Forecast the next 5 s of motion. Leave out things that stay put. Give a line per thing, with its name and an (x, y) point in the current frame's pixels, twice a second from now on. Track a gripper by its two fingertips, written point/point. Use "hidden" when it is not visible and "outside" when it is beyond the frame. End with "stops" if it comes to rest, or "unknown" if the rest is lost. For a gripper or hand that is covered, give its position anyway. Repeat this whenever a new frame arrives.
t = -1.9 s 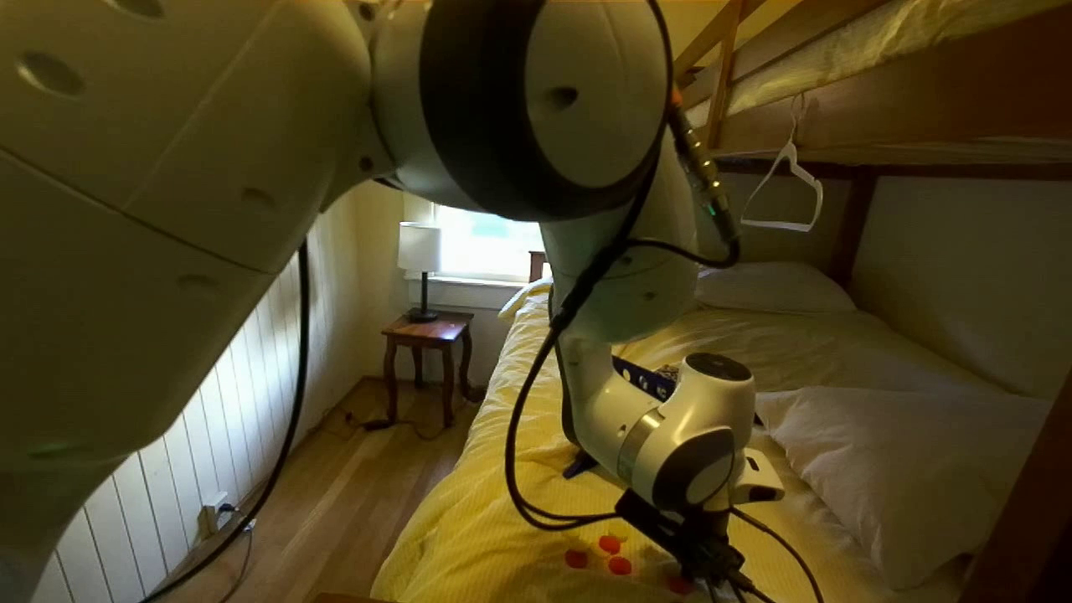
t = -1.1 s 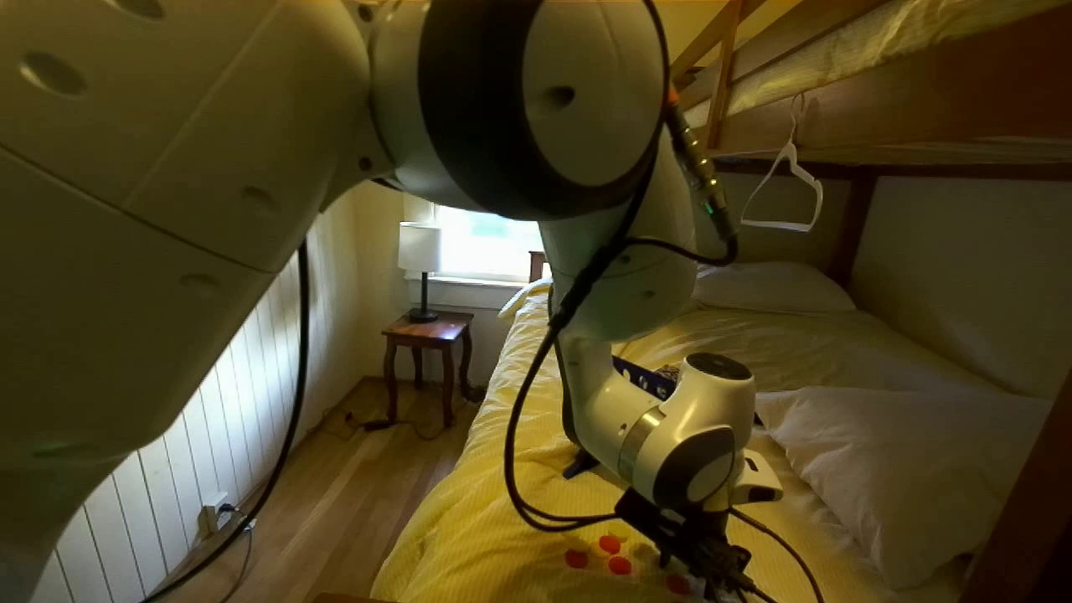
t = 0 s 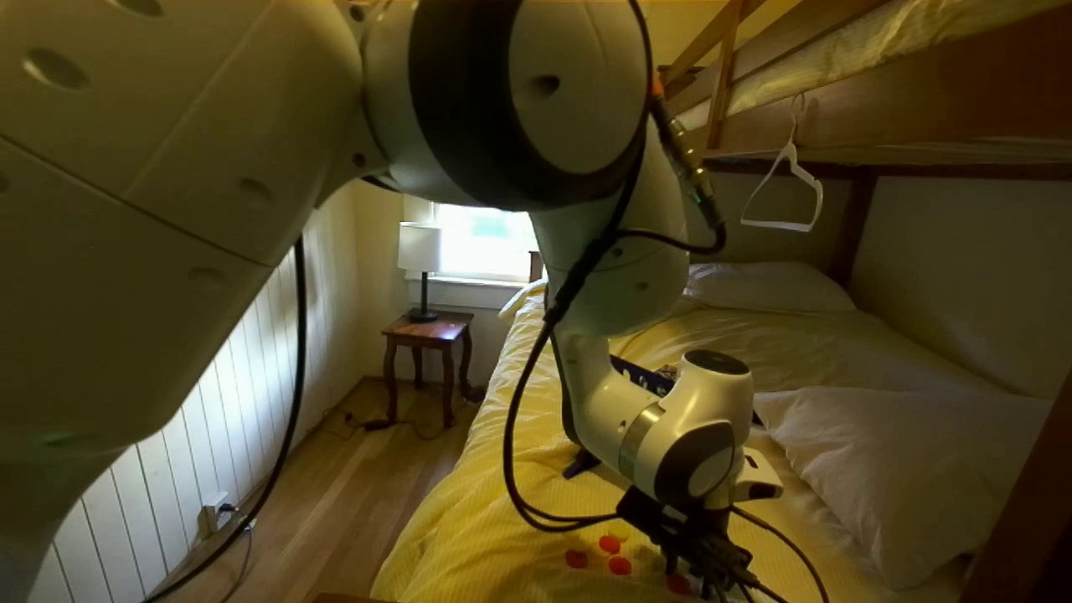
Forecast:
red game disc: (678, 583) (678, 583) (678, 583) (677, 583) (670, 581) (660, 576) (653, 566) stops
gripper: (707, 594)/(673, 571) (707, 590)/(671, 567) (705, 588)/(670, 566) (704, 588)/(668, 566) (687, 580)/(679, 575) (696, 589)/(666, 570) (709, 590)/(652, 554) (704, 581)/(648, 546) (692, 572)/(638, 537) (687, 574)/(633, 540) (681, 577)/(629, 543)

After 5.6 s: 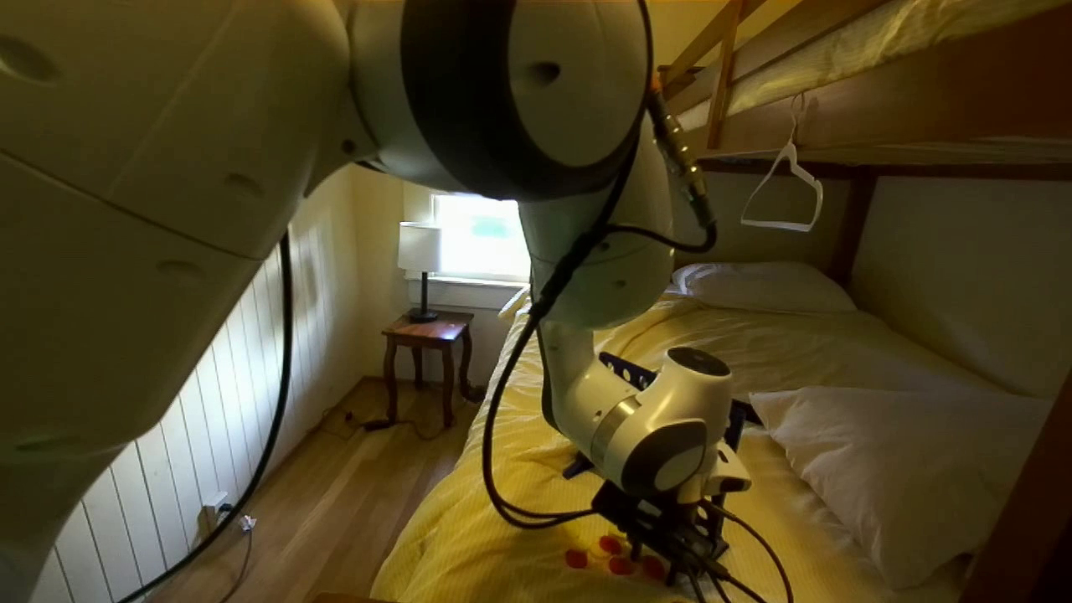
gripper: (671, 580)/(637, 557) (674, 578)/(640, 555) (673, 575)/(644, 555) (670, 571)/(650, 557) (676, 565)/(657, 551) (694, 521)/(674, 509) (705, 476)/(683, 465) (735, 451)/(712, 438) (749, 434)/(726, 419) (748, 411)/(726, 396) (757, 391)/(736, 375)

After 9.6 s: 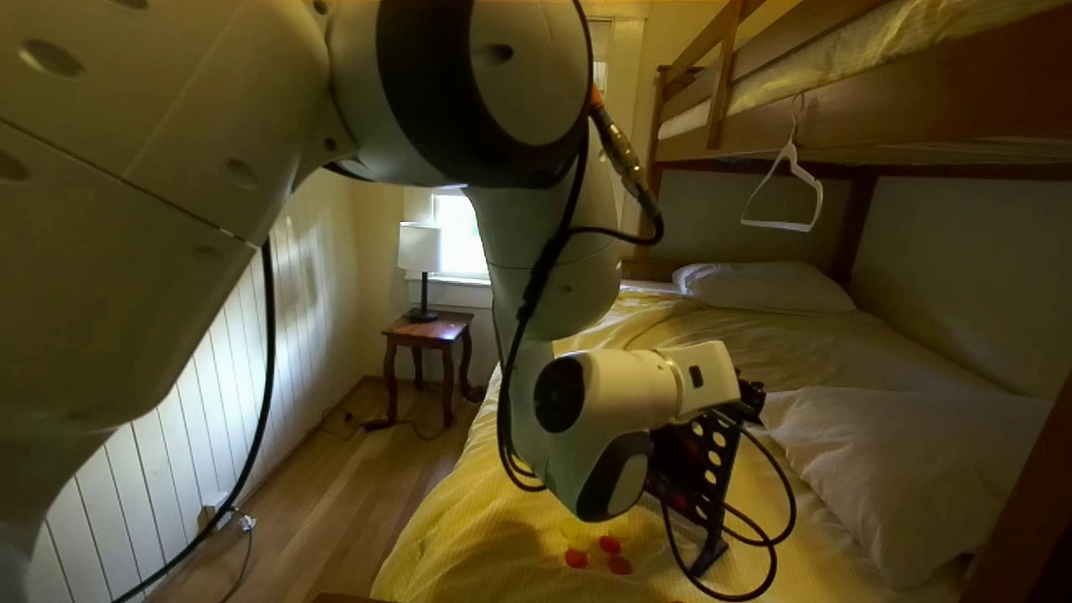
gripper: (753, 386)/(733, 375) (746, 391)/(726, 380) (742, 392)/(723, 381) (740, 397)/(721, 386) (741, 398)/(721, 387) (743, 407)/(724, 395) (744, 411)/(718, 395) (755, 409)/(703, 378) (761, 383)/(706, 351) (750, 392)/(695, 358) (747, 392)/(690, 362)

